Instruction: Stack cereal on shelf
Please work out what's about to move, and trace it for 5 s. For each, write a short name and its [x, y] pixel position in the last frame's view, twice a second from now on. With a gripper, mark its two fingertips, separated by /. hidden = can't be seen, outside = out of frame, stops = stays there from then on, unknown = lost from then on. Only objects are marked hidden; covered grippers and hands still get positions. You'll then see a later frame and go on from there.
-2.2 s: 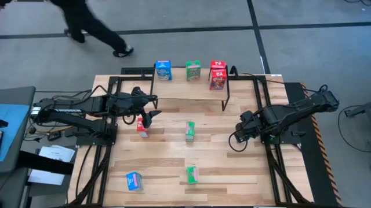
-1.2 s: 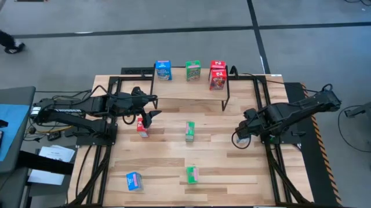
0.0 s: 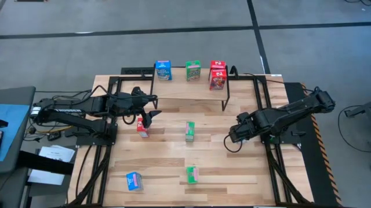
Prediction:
blue cereal box: [243, 137] [243, 137] [243, 137] [243, 137] [243, 136] [243, 136] hidden hidden hidden [228, 128] [227, 128]
robot's right gripper: [239, 136]/[249, 132] [239, 136]/[249, 133] [239, 136]/[249, 133] [237, 137]/[247, 133] [237, 137]/[247, 133] [237, 136]/[248, 133] [240, 136]/[250, 132] [242, 136]/[249, 133] [234, 136]/[241, 132] [230, 133]/[236, 129] [229, 133]/[235, 128]

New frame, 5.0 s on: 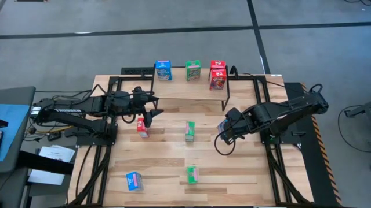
blue cereal box: [227, 128] [227, 128] [223, 126] [214, 121] [204, 118] [203, 126] [202, 128] [201, 131] [200, 135] [197, 137] [196, 135]
robot's left gripper: [159, 98]/[164, 109] [159, 98]/[164, 109] [158, 94]/[163, 103] [160, 92]/[165, 101] [166, 104]/[169, 113] [183, 117]/[183, 128] [193, 122]/[190, 134] [195, 121]/[191, 132] [195, 124]/[191, 135] [194, 126]/[190, 137] [193, 128]/[189, 138]
robot's right gripper: [229, 133]/[235, 128] [229, 133]/[235, 128] [229, 133]/[235, 128] [216, 125]/[221, 119] [212, 125]/[214, 117] [212, 130]/[212, 122] [212, 131]/[212, 123] [212, 133]/[212, 125] [208, 138]/[207, 130] [205, 139]/[205, 132] [203, 138]/[203, 130]

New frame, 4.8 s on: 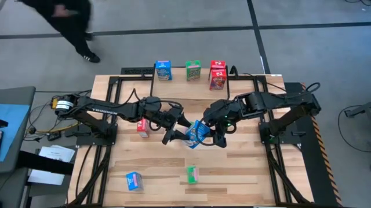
blue cereal box: [196, 135] [195, 135] [195, 135] [194, 135] [185, 121] [173, 112] [164, 103] [160, 94] [162, 88] [163, 85] [164, 83]
robot's left gripper: [193, 128]/[189, 138] [193, 130]/[189, 138] [192, 130]/[190, 137] [192, 131]/[189, 138] [182, 116]/[180, 124] [165, 103]/[165, 112] [157, 100]/[159, 108] [157, 94]/[160, 100] [156, 85]/[160, 91] [159, 83]/[163, 88] [161, 83]/[165, 88]
robot's right gripper: [203, 138]/[203, 130] [203, 138]/[202, 130] [203, 138]/[202, 129] [206, 137]/[205, 127] [220, 131]/[218, 119] [232, 139]/[228, 127] [234, 147]/[230, 134] stops

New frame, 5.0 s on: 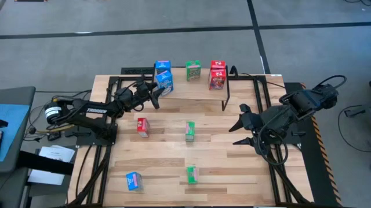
robot's left gripper: [161, 83]/[165, 88] [161, 83]/[165, 88] [160, 82]/[165, 89] [158, 81]/[164, 88] [157, 87]/[162, 95] [162, 100]/[164, 109] [161, 98]/[164, 108] [167, 97]/[171, 107] [164, 92]/[170, 101] [162, 90]/[169, 99] [162, 90]/[168, 98]

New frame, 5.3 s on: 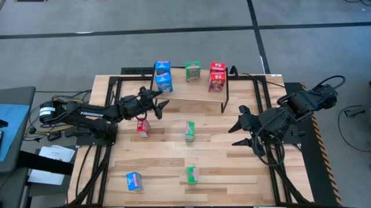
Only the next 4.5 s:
robot's left gripper: [163, 92]/[169, 100] [163, 89]/[170, 98] [162, 88]/[169, 97] [163, 90]/[169, 99] [162, 96]/[168, 107] [164, 101]/[168, 111] [164, 104]/[169, 115] [164, 109]/[166, 121] [161, 109]/[164, 122] [160, 109]/[164, 122]
robot's right gripper: [232, 146]/[229, 133] [232, 146]/[229, 133] [232, 146]/[229, 133] [232, 146]/[229, 133] [232, 146]/[229, 133] [232, 146]/[229, 133] [232, 146]/[229, 133] [221, 146]/[218, 133] [209, 142]/[205, 130] [204, 139]/[198, 128]

